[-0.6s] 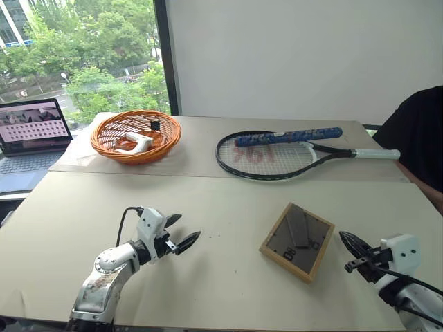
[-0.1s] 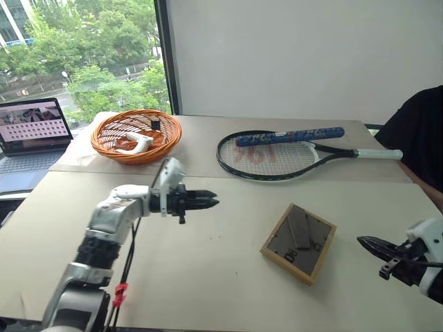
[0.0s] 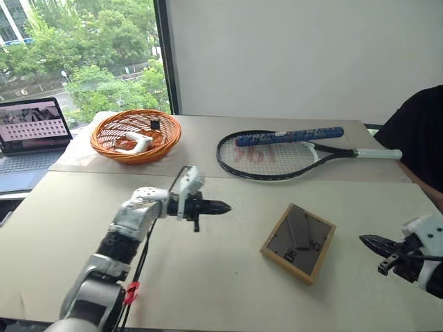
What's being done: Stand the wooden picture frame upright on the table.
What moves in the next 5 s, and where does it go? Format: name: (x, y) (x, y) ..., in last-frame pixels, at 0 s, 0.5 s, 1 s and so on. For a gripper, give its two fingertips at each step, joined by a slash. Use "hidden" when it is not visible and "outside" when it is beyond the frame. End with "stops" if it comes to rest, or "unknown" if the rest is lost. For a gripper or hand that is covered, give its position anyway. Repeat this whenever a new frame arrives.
wooden picture frame: (298, 242) (278, 240) (257, 239) (241, 237) (241, 237) (243, 237) (234, 235) (227, 225) (229, 210) (233, 210) (223, 206)
left gripper: (230, 207)/(231, 209) (221, 217)/(223, 219) (213, 227)/(214, 229) (205, 234)/(206, 236) (196, 229)/(195, 231) (219, 247)/(212, 249) (233, 250)/(224, 254) (230, 242)/(222, 247) (227, 229)/(221, 234) (229, 228)/(222, 233) (219, 221)/(211, 229)
right gripper: (359, 237)/(361, 236) (325, 235)/(326, 234) (290, 233)/(291, 231) (266, 233)/(267, 231) (282, 239)/(283, 237) (277, 246)/(278, 244) (255, 250)/(256, 246) (246, 234)/(250, 227) (247, 204)/(255, 192) (221, 221)/(239, 193) (269, 202)/(282, 176)

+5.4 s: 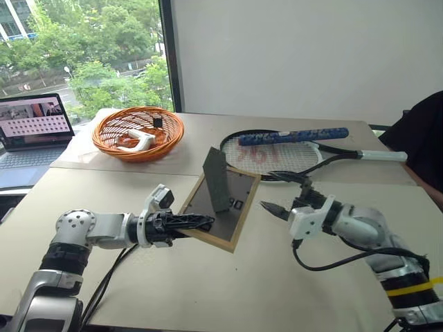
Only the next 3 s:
wooden picture frame: (220, 206) (224, 211) (233, 169) (233, 178) (238, 186) (237, 190) (242, 194)
left gripper: (215, 219)/(208, 228) (220, 226)/(212, 233) (168, 217)/(155, 215) (168, 213)/(156, 206) (174, 204)/(162, 197) (182, 212)/(167, 202) (179, 214)/(161, 202)
right gripper: (260, 203)/(268, 172) (248, 201)/(240, 179) (246, 180)/(252, 165) (234, 198)/(244, 190) (228, 213)/(239, 205) (234, 227)/(249, 215) (274, 242)/(288, 226)

